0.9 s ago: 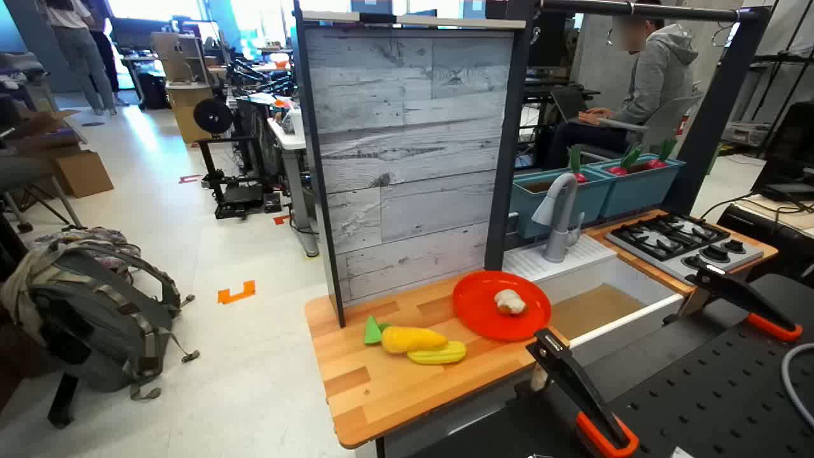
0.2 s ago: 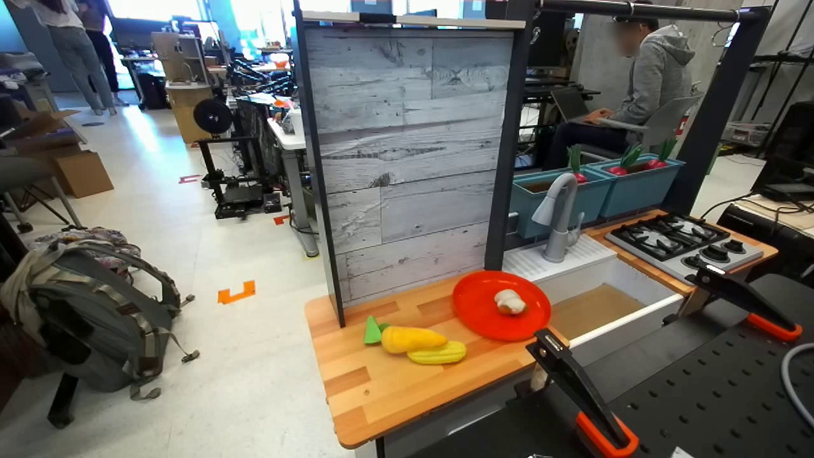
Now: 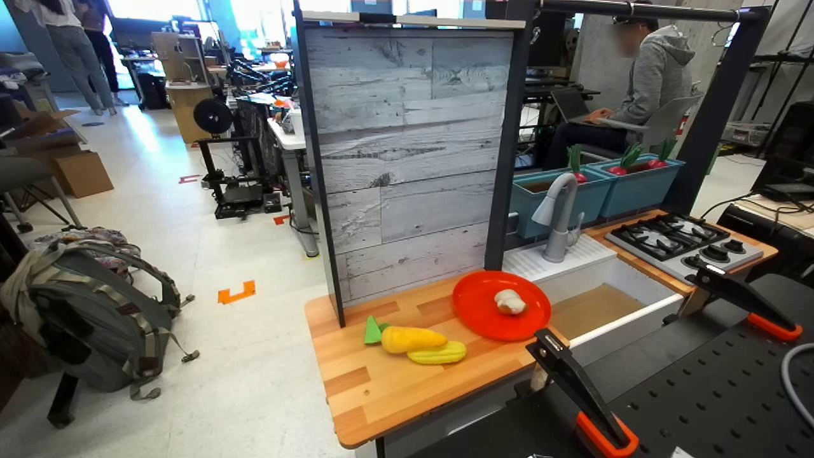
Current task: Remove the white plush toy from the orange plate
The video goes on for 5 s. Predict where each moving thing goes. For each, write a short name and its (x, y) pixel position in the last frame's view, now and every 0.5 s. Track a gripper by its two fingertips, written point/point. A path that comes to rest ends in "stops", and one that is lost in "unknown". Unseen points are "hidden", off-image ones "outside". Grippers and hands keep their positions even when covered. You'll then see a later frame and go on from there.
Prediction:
gripper: outside (700, 63)/(650, 61) (610, 159)/(569, 168) (573, 212)/(535, 222) (546, 255)/(510, 264) (543, 290)/(507, 300) (536, 306)/(511, 313) (525, 311)/(521, 312) (527, 310)/(518, 312) (534, 299)/(505, 307) (533, 282)/(496, 289)

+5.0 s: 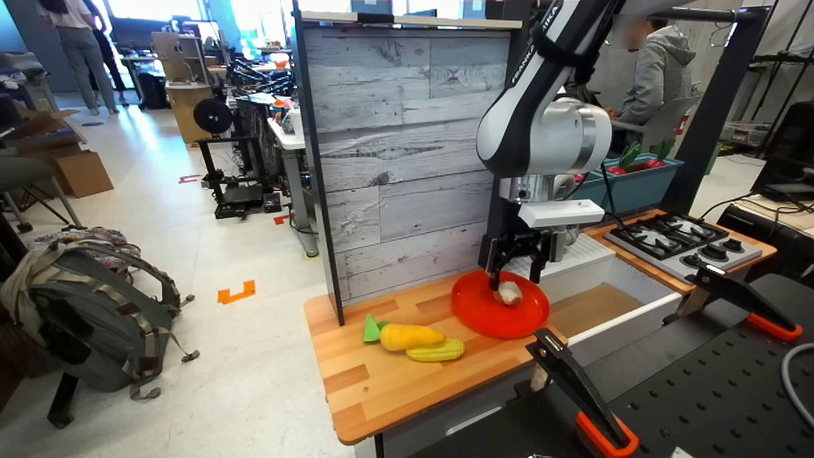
white plush toy: (509, 293) (510, 292) (511, 290) (514, 292) (524, 294) (500, 281) (468, 274) (446, 286) (431, 295) (434, 300) (438, 305)
orange plush carrot: (406, 337) (406, 337) (406, 337) (406, 337) (406, 337) (406, 337) (406, 337) (406, 337) (405, 339) (401, 347) (397, 355)
gripper: (533, 282)/(496, 289) (527, 285)/(500, 291) (517, 289)/(510, 291) (515, 290)/(514, 290) (530, 295)/(528, 295) (529, 283)/(527, 284) (455, 264)/(454, 265) (438, 273)/(437, 274) (433, 294)/(431, 295) (433, 310)/(427, 317) (439, 303)/(419, 326)

